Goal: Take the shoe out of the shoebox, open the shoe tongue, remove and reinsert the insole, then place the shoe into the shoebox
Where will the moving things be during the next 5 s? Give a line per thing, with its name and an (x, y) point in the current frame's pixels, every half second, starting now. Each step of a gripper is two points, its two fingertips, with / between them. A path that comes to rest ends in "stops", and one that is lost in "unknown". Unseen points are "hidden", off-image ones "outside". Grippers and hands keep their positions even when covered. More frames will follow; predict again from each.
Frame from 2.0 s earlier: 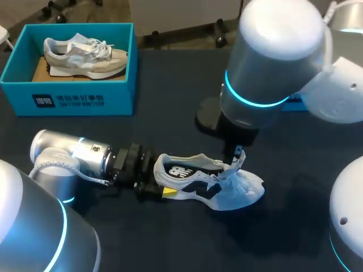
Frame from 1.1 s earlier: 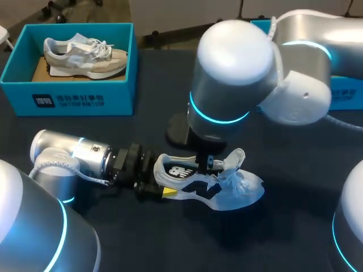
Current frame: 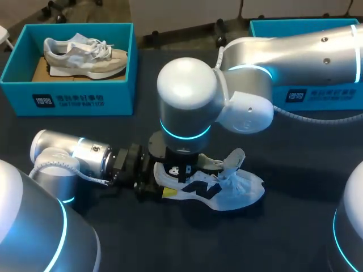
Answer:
robot's right gripper: (184, 171)/(184, 171) (198, 171)/(198, 171) (206, 172)/(207, 168) (205, 179)/(207, 170) (203, 185)/(204, 180) (203, 183)/(203, 183) (205, 179)/(205, 179) (209, 176)/(209, 176) (205, 171)/(205, 171) (207, 174)/(209, 166) (200, 176)/(204, 166)

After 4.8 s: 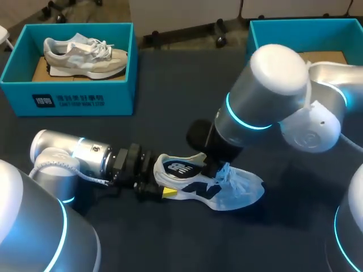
robot's right gripper: (203, 175)/(206, 164) (197, 177)/(202, 165) (198, 179)/(203, 169) (201, 179)/(201, 179) (207, 177)/(208, 175) (201, 182)/(205, 174) (197, 187)/(202, 177) (196, 187)/(197, 186) (197, 183)/(197, 183) (204, 176)/(204, 176) (196, 181)/(200, 173)

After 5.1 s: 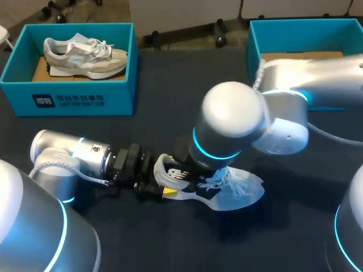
black insole: (206, 181) (206, 181) (206, 181) (206, 181) (206, 181) (207, 181) (207, 178) (206, 175) (199, 173) (193, 171) (191, 171)
robot's right gripper: (195, 181)/(199, 173) (198, 181)/(203, 172) (201, 183)/(208, 170) (201, 185)/(204, 179) (202, 185)/(202, 184) (206, 179)/(206, 179) (210, 175)/(210, 175) (209, 171)/(209, 170) (199, 168)/(199, 168) (192, 167)/(191, 166) (194, 171)/(194, 150)

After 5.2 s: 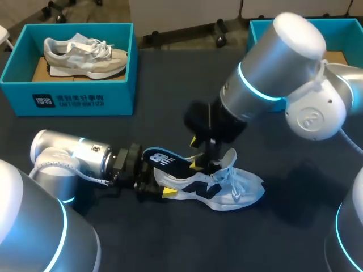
black insole: (191, 171) (191, 171) (191, 171) (191, 170) (191, 170) (186, 165) (181, 157) (177, 141) (183, 113) (199, 95) (217, 76)
robot's right gripper: (194, 168)/(194, 148) (184, 162)/(184, 150) (180, 165)/(180, 154) (177, 167)/(178, 158) (177, 167)/(178, 161) (174, 161)/(174, 161) (170, 148)/(170, 148) (163, 133)/(163, 132) (174, 97)/(173, 96) (182, 83)/(182, 82) (212, 60)/(212, 60)

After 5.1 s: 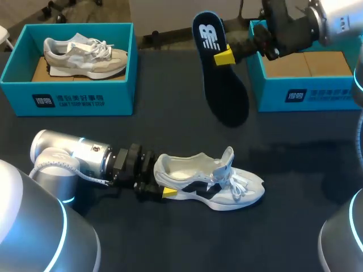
black insole: (221, 72) (222, 70) (233, 59) (240, 65) (247, 60) (262, 62) (265, 63) (267, 70) (270, 74) stops
robot's left gripper: (181, 170)/(176, 191) (181, 170)/(176, 191) (181, 170)/(176, 191) (181, 170)/(176, 191) (181, 170)/(176, 191) (181, 170)/(176, 191) (181, 170)/(176, 191) (181, 170)/(176, 191) (181, 169)/(176, 192) (174, 169)/(169, 192) (167, 166)/(163, 190)
robot's right gripper: (215, 61)/(215, 61) (216, 58)/(216, 57) (231, 46)/(231, 46) (236, 50)/(236, 49) (247, 43)/(247, 43) (261, 44)/(260, 43) (263, 42)/(262, 42) (266, 53)/(265, 53) (267, 57)/(267, 57) stops

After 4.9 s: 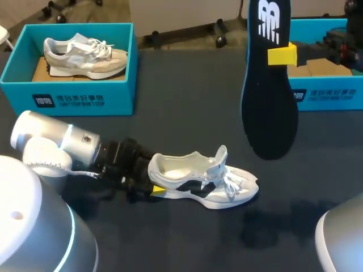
robot's left gripper: (167, 166)/(164, 190) (160, 165)/(157, 189) (154, 164)/(147, 187) (159, 157)/(151, 180) (159, 156)/(150, 179) (162, 156)/(151, 179) (171, 144)/(158, 169) (190, 137)/(178, 161) (199, 144)/(191, 167) (197, 157)/(192, 171) (195, 167)/(195, 168)

